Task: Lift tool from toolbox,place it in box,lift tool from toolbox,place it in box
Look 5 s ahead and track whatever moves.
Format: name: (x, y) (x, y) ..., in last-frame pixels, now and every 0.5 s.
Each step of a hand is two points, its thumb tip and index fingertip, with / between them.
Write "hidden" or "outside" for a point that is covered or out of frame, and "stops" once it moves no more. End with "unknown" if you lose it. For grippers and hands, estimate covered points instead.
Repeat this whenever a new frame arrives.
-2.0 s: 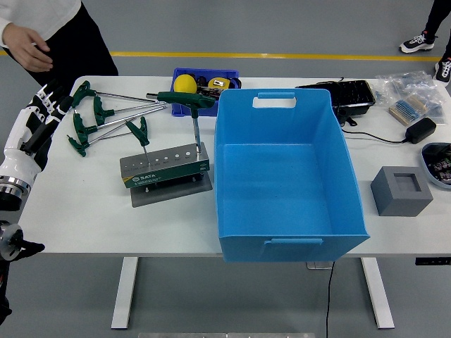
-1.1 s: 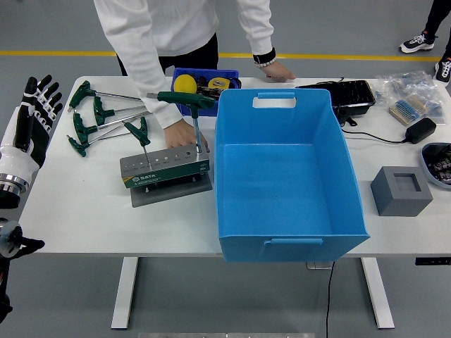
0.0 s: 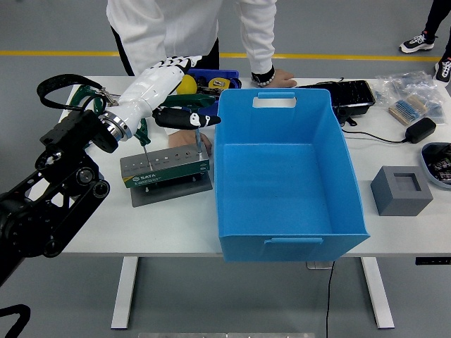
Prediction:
large green T-handle hex key: (189, 116) (189, 116) (189, 116) (189, 116) (189, 116) (188, 116) (190, 112) (197, 100) (209, 72) (245, 48) (306, 120)
metal SATA tool rack: (166, 174) (166, 174) (166, 174) (166, 174) (166, 174) (167, 174) (170, 174) (175, 174) stops
white and black robot hand: (219, 120)/(200, 58) (216, 128)/(201, 75) (214, 128)/(200, 84) (211, 126)/(193, 89) (213, 121)/(190, 91) (215, 119)/(187, 92) (214, 111)/(186, 88) (216, 92)/(194, 72) (228, 62)/(207, 40) (267, 36)/(245, 12) (329, 116)/(312, 86)
human hand on the left: (211, 153)/(198, 157) (211, 153)/(198, 157) (211, 153)/(198, 157) (211, 153)/(198, 157) (211, 153)/(198, 157) (211, 153)/(198, 157) (212, 151)/(199, 156) (212, 147)/(202, 154) (211, 144)/(200, 151) (210, 139)/(197, 148) outside

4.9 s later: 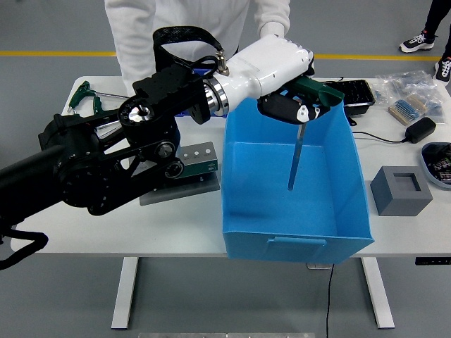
large green T-handle hex key: (304, 113) (318, 170) (289, 188) (237, 203) (229, 200) (228, 199) (271, 198) (287, 199) stops
large light blue plastic bin: (293, 176) (287, 173) stops
white and black robot hand: (328, 108)/(310, 77) (337, 173)/(326, 142) (332, 177)/(336, 141) (347, 149)/(352, 103) (252, 120)/(249, 89) (199, 134)/(188, 113) (185, 147)/(172, 129) (177, 157)/(163, 140) (173, 162)/(158, 144) (170, 162)/(155, 144) (169, 161)/(153, 143)
human hand on the left: outside (180, 140)/(172, 151) (180, 142)/(172, 153) (182, 146)/(172, 154) (184, 147)/(174, 155) (185, 147)/(174, 155) (185, 147)/(174, 155) (185, 147)/(174, 155) (183, 147)/(173, 155) (171, 136)/(160, 142) (123, 78)/(105, 87)
human hand on the right: outside (259, 101)/(273, 101) (259, 101)/(272, 101) (256, 101)/(269, 101) (286, 152)/(300, 173) (253, 202)/(260, 208) (279, 178)/(287, 186) (289, 168)/(297, 177) (270, 97)/(277, 106) (251, 45)/(255, 54) (244, 51)/(247, 61)

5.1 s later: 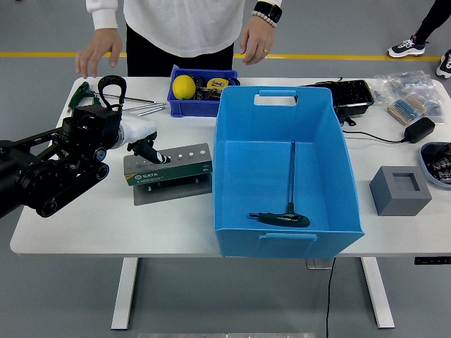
small green T-handle hex key: (144, 147) (142, 146) (142, 146) (145, 142) (148, 137) (154, 127) (160, 114) (178, 86) (215, 61) (261, 90) (279, 156)
metal SATA tool rack: (168, 174) (166, 174) (164, 174) (167, 173) (168, 171) (178, 171) stops
white and black robot hand: (169, 161)/(153, 143) (166, 160)/(151, 142) (156, 163)/(149, 142) (158, 159)/(154, 138) (160, 151)/(157, 132) (173, 137)/(164, 118) (184, 120)/(172, 101) (201, 89)/(186, 69) (240, 59)/(217, 43) (287, 90)/(262, 78) (297, 165)/(287, 137)
human hand on the left: (113, 66)/(94, 76) (87, 7)/(85, 6) outside outside outside outside outside outside outside outside outside
human hand on the right: (242, 52)/(245, 62) (166, 50)/(173, 54) (127, 33)/(133, 35) outside outside outside outside outside outside outside outside

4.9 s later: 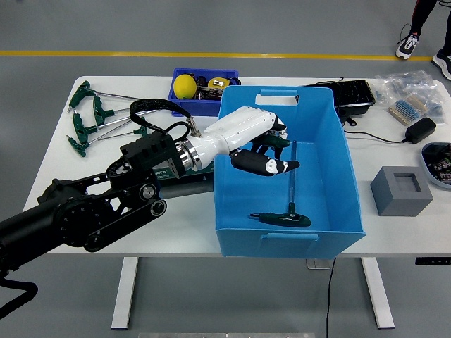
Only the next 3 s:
small green T-handle hex key: (273, 144) (304, 201) (311, 213) stops
white and black robot hand: (298, 164)/(285, 137) (295, 171)/(294, 137) (247, 108)/(236, 72) (159, 95)/(152, 81) (115, 115)/(117, 111) (99, 121)/(111, 120) (90, 117)/(104, 117)

